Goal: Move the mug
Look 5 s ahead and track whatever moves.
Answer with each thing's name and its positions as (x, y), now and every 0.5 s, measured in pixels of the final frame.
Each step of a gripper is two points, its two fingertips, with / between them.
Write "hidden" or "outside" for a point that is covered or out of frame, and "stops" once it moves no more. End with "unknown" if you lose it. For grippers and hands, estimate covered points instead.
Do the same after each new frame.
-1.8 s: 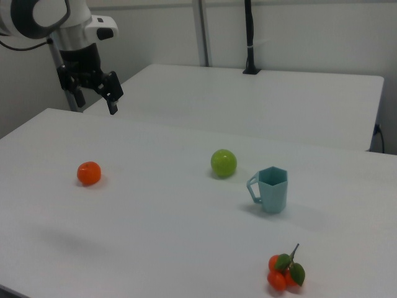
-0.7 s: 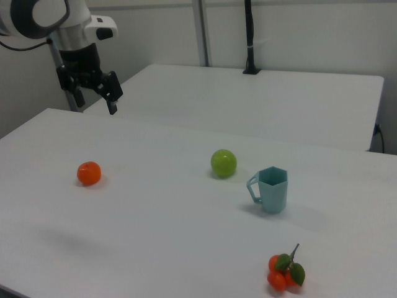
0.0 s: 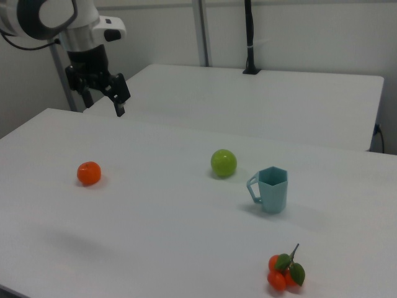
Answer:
gripper: (122, 115)/(94, 107) (147, 122)/(129, 108) (199, 134)/(187, 116) (232, 157)/(222, 137) (246, 180)/(237, 160) (254, 196)/(246, 177) (257, 200)/(249, 184) (259, 203)/(254, 194) (259, 202)/(256, 196) (259, 202)/(256, 196) (261, 196)/(258, 191)

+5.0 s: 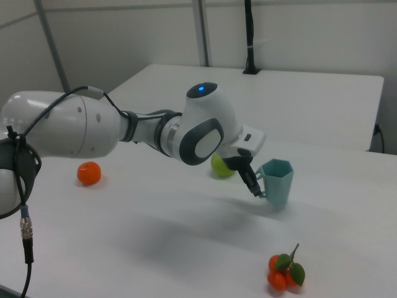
light blue hexagonal mug: (275, 183) (260, 142) (229, 126) (188, 126) (157, 144) (139, 177) (136, 200) (136, 212) stops
gripper: (261, 195)/(258, 190) (254, 158)/(251, 153) (212, 127)/(208, 122) (172, 129)/(166, 126) (146, 161)/(139, 159) (132, 193)/(124, 192) (131, 216)/(123, 215) (132, 229)/(124, 227) (131, 231)/(122, 229) (135, 234)/(114, 230) (135, 230)/(106, 224)

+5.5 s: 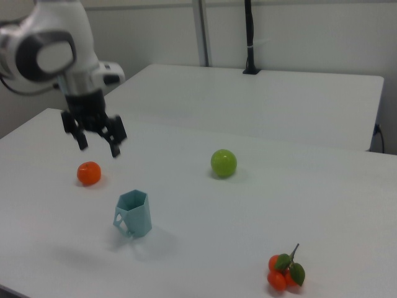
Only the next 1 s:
gripper: (119, 159)/(89, 153) (89, 119)/(63, 112) (108, 115)/(81, 110)

